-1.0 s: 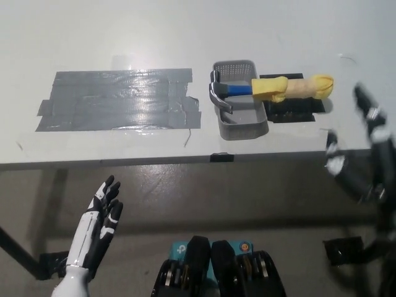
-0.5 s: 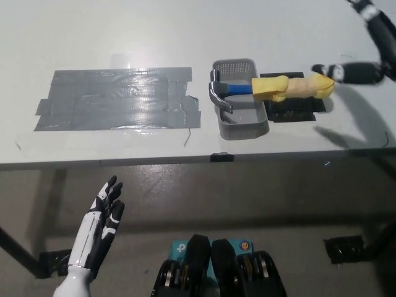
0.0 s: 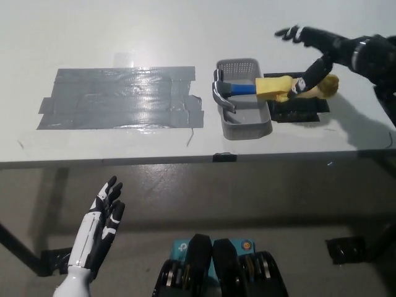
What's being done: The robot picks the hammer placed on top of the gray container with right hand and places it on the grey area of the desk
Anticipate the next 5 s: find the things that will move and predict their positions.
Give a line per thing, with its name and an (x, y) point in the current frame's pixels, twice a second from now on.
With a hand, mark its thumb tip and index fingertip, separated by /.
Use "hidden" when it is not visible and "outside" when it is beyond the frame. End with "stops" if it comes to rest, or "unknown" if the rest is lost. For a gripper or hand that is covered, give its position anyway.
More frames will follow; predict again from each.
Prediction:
hammer with yellow-wrapped blue handle: (274, 89) (274, 89) (274, 89) (274, 89) (274, 89) (274, 89) (274, 89) (274, 89) (275, 87) (273, 68) (249, 29)
left robot hand: (122, 204)/(114, 178) (123, 202)/(114, 174) (124, 201)/(114, 171) (126, 204)/(116, 173) (123, 202)/(116, 171) (123, 200)/(116, 170) (126, 201)/(118, 170) (127, 200)/(120, 168) (127, 199)/(121, 168) (129, 199)/(123, 167) (133, 199)/(126, 166)
right robot hand: (290, 96)/(276, 34) (288, 107)/(266, 69) (286, 111)/(263, 75) (293, 113)/(270, 76) (299, 116)/(280, 79) (299, 117)/(281, 79) (291, 115)/(273, 74) (285, 116)/(272, 72) (279, 110)/(273, 75) (279, 90)/(273, 55) (260, 53)/(253, 15)

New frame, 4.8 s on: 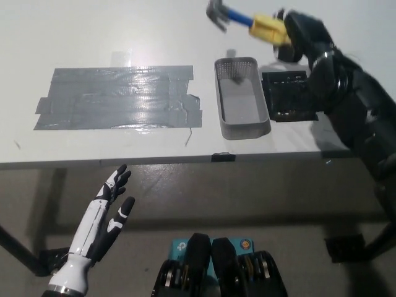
hammer with yellow-wrapped blue handle: (269, 30) (220, 27) (153, 51) (139, 80) (153, 109) (160, 117) (162, 122) (163, 126) stops
left robot hand: (131, 198)/(125, 166) (135, 200)/(127, 166) (142, 203)/(133, 167) (148, 204)/(137, 167) (154, 203)/(141, 165) (157, 201)/(144, 163) (158, 201)/(145, 163) (160, 202)/(146, 163) (153, 189)/(147, 155) (149, 182)/(149, 153) (136, 199)/(138, 173)
right robot hand: (278, 54)/(275, 17) (233, 52)/(221, 12) (170, 74)/(152, 37) (155, 101)/(139, 66) (169, 128)/(158, 95) (174, 134)/(161, 92) (161, 113)/(156, 74) (141, 79)/(148, 41) (167, 20)/(187, 5) (252, 77)/(271, 24) (271, 164)/(295, 99)

